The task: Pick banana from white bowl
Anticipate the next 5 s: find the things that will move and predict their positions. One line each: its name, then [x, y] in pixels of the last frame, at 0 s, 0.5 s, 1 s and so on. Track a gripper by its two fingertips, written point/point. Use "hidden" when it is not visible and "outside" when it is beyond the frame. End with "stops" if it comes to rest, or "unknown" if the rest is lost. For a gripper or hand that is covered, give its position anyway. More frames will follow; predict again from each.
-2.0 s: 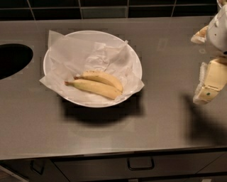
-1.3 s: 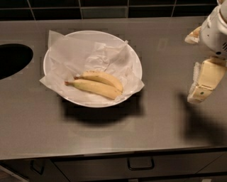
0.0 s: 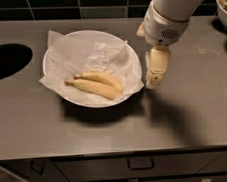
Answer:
robot gripper: [150, 87]/[138, 34] [148, 87]/[137, 33] [137, 87]/[128, 36] [126, 89]/[120, 39] [120, 90]/[115, 42] [114, 88]/[109, 47] [108, 82]/[105, 58] [108, 79]/[105, 68] [109, 86]/[107, 72] [109, 88]/[107, 74] [104, 85]/[102, 71]

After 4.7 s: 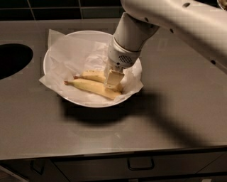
robot gripper: [109, 88]/[106, 74] [102, 84]/[100, 70] [101, 84]/[98, 69] [102, 86]/[100, 71] [104, 87]/[103, 72] [103, 89]/[102, 74] [98, 93]/[98, 77] [95, 97]/[96, 79] [96, 98]/[98, 81] [99, 97]/[101, 81] [103, 97]/[105, 82]

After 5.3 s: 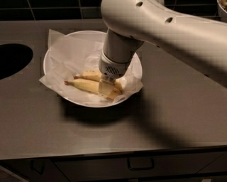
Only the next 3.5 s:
yellow banana with greenish stem: [95, 88] [95, 88] [95, 88] [95, 88] [95, 87] [94, 83] [93, 75] [93, 71]
robot gripper: [103, 97]/[105, 82] [101, 97]/[104, 82] [100, 98]/[103, 84] [101, 97]/[103, 85] [101, 94]/[103, 83] [101, 89]/[102, 77] [100, 80]/[101, 69] [100, 74]/[101, 63]

